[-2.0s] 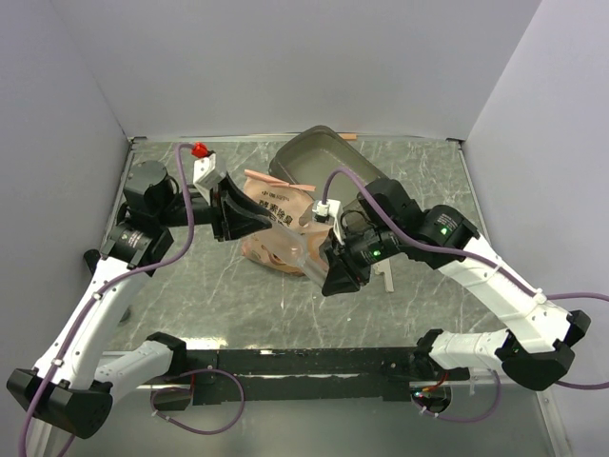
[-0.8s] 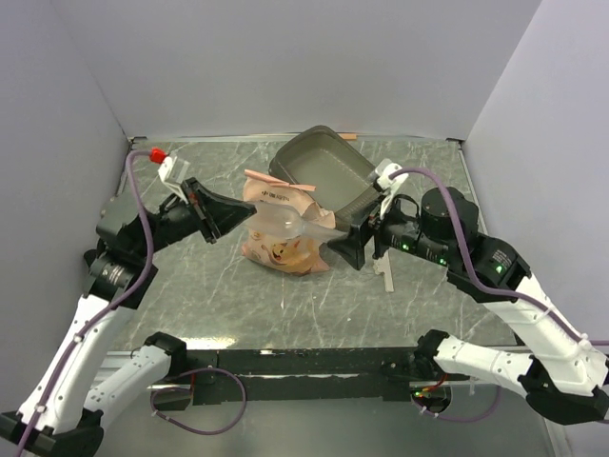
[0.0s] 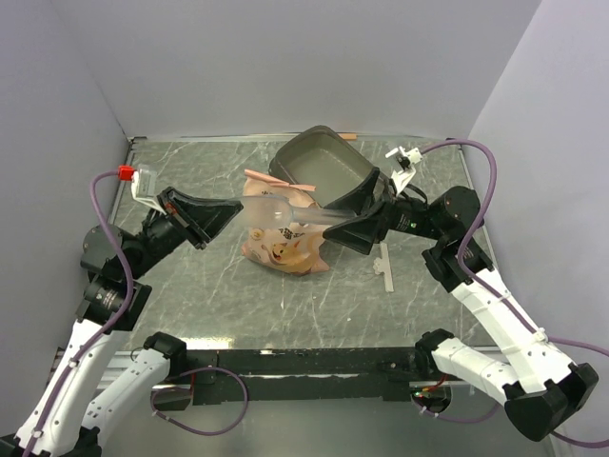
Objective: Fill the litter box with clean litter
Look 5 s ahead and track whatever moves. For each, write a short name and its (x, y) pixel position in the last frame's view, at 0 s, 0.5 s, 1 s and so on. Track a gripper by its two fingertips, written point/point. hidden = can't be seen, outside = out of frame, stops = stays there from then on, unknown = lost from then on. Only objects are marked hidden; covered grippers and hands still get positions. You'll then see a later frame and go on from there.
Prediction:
clear plastic scoop: (287, 213) (287, 211) (287, 212) (288, 213) (302, 208) (337, 203) (346, 228) (351, 236) (357, 245) (360, 249) (350, 234)
orange litter bag: (285, 226) (285, 226) (285, 226) (285, 226) (285, 226) (285, 226) (286, 227) (286, 230) (287, 234) (286, 239) (278, 254)
robot's left gripper: (240, 202)/(240, 202) (242, 199)/(242, 199) (242, 201)/(242, 201) (242, 202)/(242, 202) (241, 188)/(255, 199) (250, 161)/(270, 174) (257, 152)/(273, 177) (271, 161)/(279, 190) (279, 182)/(283, 203) (276, 213)/(276, 213) (254, 234)/(254, 234)
robot's right gripper: (323, 230)/(324, 208) (324, 230)/(323, 213) (322, 225)/(322, 211) (322, 219)/(321, 214) (332, 217)/(334, 212) (365, 215)/(371, 212) (373, 242)/(379, 238) (379, 258)/(384, 254) (378, 263)/(383, 258) (382, 257)/(388, 253) (369, 242)/(375, 238)

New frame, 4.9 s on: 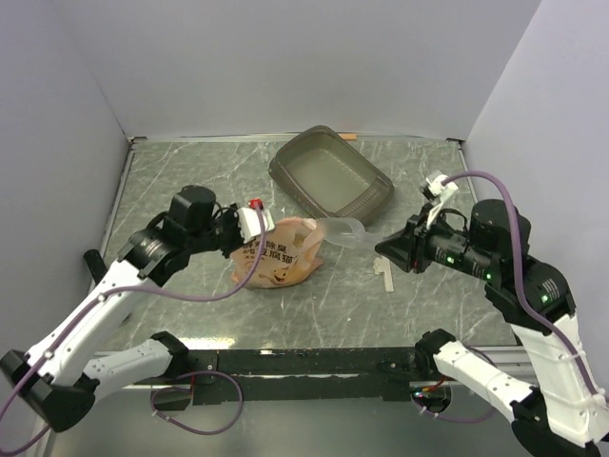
clear plastic scoop: (354, 236) (337, 229) (322, 222) (320, 219) (318, 223) (316, 237) (318, 242) (317, 247) (313, 252) (309, 256) (304, 257)
orange litter bag: (278, 253) (278, 255) (278, 256) (278, 257) (278, 258) (277, 261) stops
robot's left gripper: (256, 231)/(256, 231) (252, 239)/(252, 239) (251, 240)/(251, 240) (255, 235)/(255, 235) (250, 243)/(250, 243) (251, 244)/(251, 244) (252, 242)/(252, 242) (252, 240)/(252, 240) (253, 239)/(253, 239) (254, 245)/(254, 245) (249, 250)/(249, 250)
robot's right gripper: (375, 244)/(380, 239) (349, 236)/(354, 231) (341, 223)/(346, 218) (333, 225)/(338, 220) (328, 224)/(332, 219) (331, 236)/(335, 230) (336, 243)/(341, 237) (337, 252)/(341, 246) (323, 251)/(327, 246) (320, 267)/(322, 260) (313, 261)/(315, 254)

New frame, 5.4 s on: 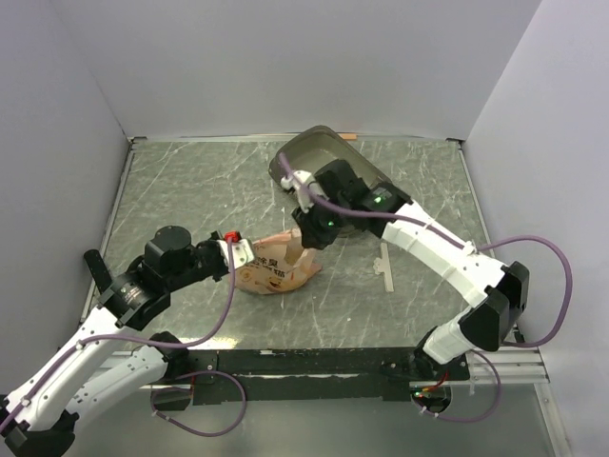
clear plastic scoop: (299, 248) (304, 244) (300, 252) (289, 260) (277, 264) (284, 265) (302, 264) (314, 265) (317, 269) (318, 266) (318, 250)
orange litter bag: (275, 264) (276, 261) (275, 263) (269, 267) (259, 269) (260, 269) (262, 270) (264, 270) (266, 268) (266, 265) (266, 260)
robot's left gripper: (248, 246)/(248, 246) (248, 242)/(248, 242) (250, 241)/(250, 241) (242, 245)/(242, 245) (227, 248)/(227, 248) (239, 249)/(239, 249) (257, 251)/(257, 251) (265, 251)/(265, 251) (263, 249)/(263, 249) (258, 245)/(258, 245) (249, 237)/(249, 237)
robot's right gripper: (305, 243)/(309, 237) (320, 239)/(325, 236) (307, 252)/(312, 250) (295, 262)/(298, 261) (279, 263)/(281, 263) (294, 265)/(296, 265) (321, 269)/(322, 270) (334, 271)/(336, 272) (338, 280)/(340, 281) (341, 281)/(342, 283) (343, 265)/(344, 267)

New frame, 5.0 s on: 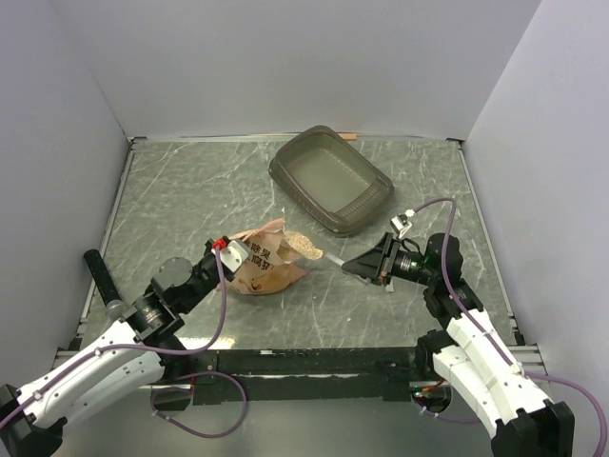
clear plastic scoop: (318, 251) (330, 219) (344, 194) (344, 185) (336, 185) (340, 195) (324, 229) (313, 251) (301, 258) (289, 265) (286, 271)
orange litter bag: (265, 260) (267, 258) (267, 258) (267, 258) (267, 258) (267, 259) (266, 264) (265, 266) (264, 269) stops
robot's left gripper: (249, 237)/(249, 237) (246, 235)/(246, 235) (248, 237)/(248, 237) (248, 237)/(248, 237) (248, 237)/(248, 237) (249, 239)/(249, 239) (250, 245)/(250, 245) (251, 247)/(251, 247) (254, 250)/(254, 250) (261, 257)/(261, 257) (262, 259)/(262, 259)
robot's right gripper: (343, 265)/(344, 267) (346, 229)/(348, 232) (354, 204)/(356, 209) (363, 181)/(369, 184) (341, 191)/(348, 189) (348, 200)/(355, 198) (345, 243)/(350, 239) (335, 259)/(340, 256) (316, 259)/(321, 256) (294, 268)/(298, 267) (297, 273)/(300, 273)

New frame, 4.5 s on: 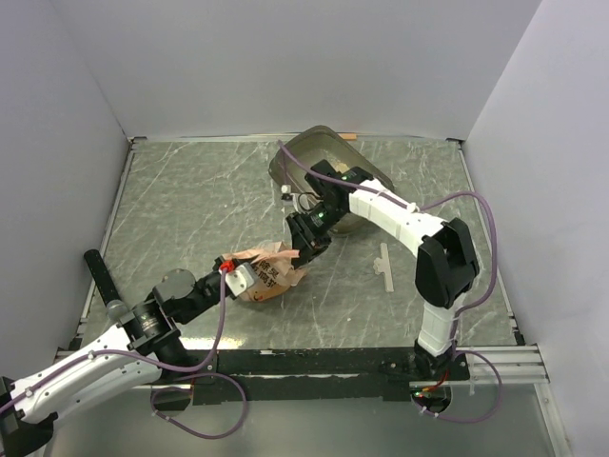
clear plastic scoop: (287, 266) (286, 272) (292, 273) (305, 270) (312, 269) (313, 267) (313, 258) (318, 215) (333, 180) (350, 178) (341, 179)
robot's left gripper: (261, 258)/(261, 258) (262, 259)/(262, 259) (259, 256)/(259, 256) (256, 252)/(256, 252) (251, 250)/(251, 250) (244, 245)/(244, 245) (237, 242)/(237, 242) stops
robot's right gripper: (293, 268)/(298, 268) (298, 273)/(301, 274) (306, 277)/(309, 277) (324, 275)/(326, 275) (334, 280)/(335, 281) (336, 281)/(336, 283) (336, 273)/(337, 275) (337, 230)/(337, 234) (347, 189)/(348, 194) (357, 182)/(361, 186) (349, 188)/(355, 188)

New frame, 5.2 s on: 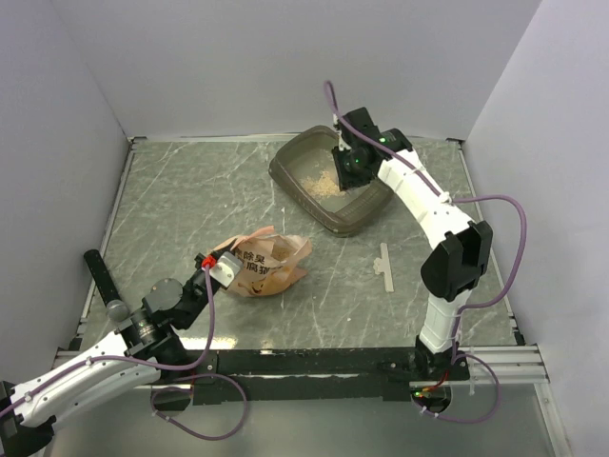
clear plastic scoop: (335, 177) (342, 198) (329, 238) (316, 260) (305, 261) (297, 257) (296, 251) (296, 247) (301, 243) (291, 250) (284, 256)
robot's left gripper: (239, 240)/(239, 240) (240, 241)/(240, 241) (247, 245)/(247, 245) (253, 251)/(253, 251) (255, 254)/(255, 254) stops
robot's right gripper: (344, 189)/(351, 187) (353, 206)/(360, 203) (352, 252)/(357, 249) (341, 273)/(346, 270) (318, 271)/(323, 269) (311, 251)/(317, 250) (313, 242)/(319, 243) (312, 231)/(317, 233) (316, 225)/(322, 225) (305, 233)/(311, 233) (285, 246)/(291, 245)

